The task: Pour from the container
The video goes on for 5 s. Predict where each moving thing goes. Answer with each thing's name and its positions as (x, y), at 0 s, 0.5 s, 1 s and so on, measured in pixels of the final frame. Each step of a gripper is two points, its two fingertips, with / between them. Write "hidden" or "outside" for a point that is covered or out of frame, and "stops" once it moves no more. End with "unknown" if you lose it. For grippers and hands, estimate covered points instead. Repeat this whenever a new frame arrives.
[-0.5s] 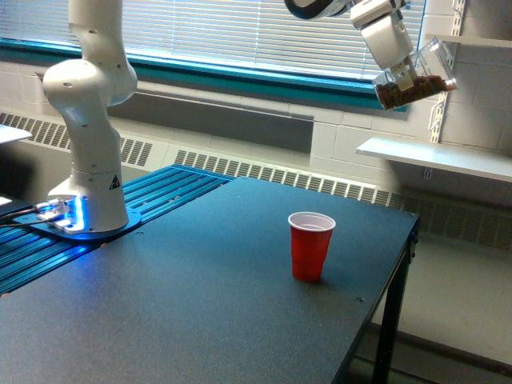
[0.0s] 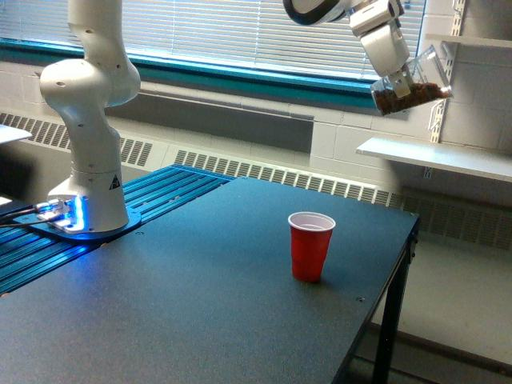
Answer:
clear plastic container: (411, 83) (385, 93) (359, 102) (334, 112) (312, 128) (292, 142) (283, 150) (276, 157) (274, 159) stops
gripper: (406, 93)/(407, 92) (393, 100)/(393, 99) (361, 110)/(361, 109) (330, 122)/(330, 121) (306, 134)/(307, 134) (288, 149)/(289, 149) (279, 157)/(280, 156) (273, 163)/(273, 162) (271, 165)/(271, 164) stops

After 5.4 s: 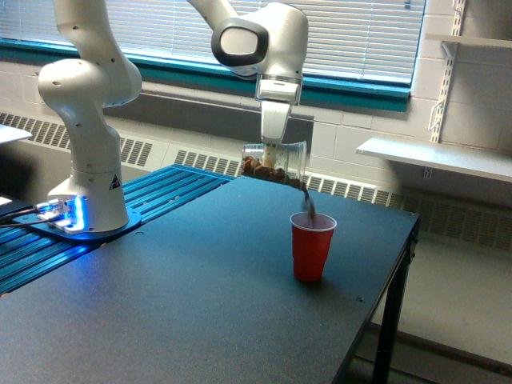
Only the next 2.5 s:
gripper: (270, 167)/(270, 167) (271, 167)/(271, 167) (272, 165)/(272, 165) (271, 165)/(271, 165) (272, 160)/(271, 160) (272, 156)/(271, 156)

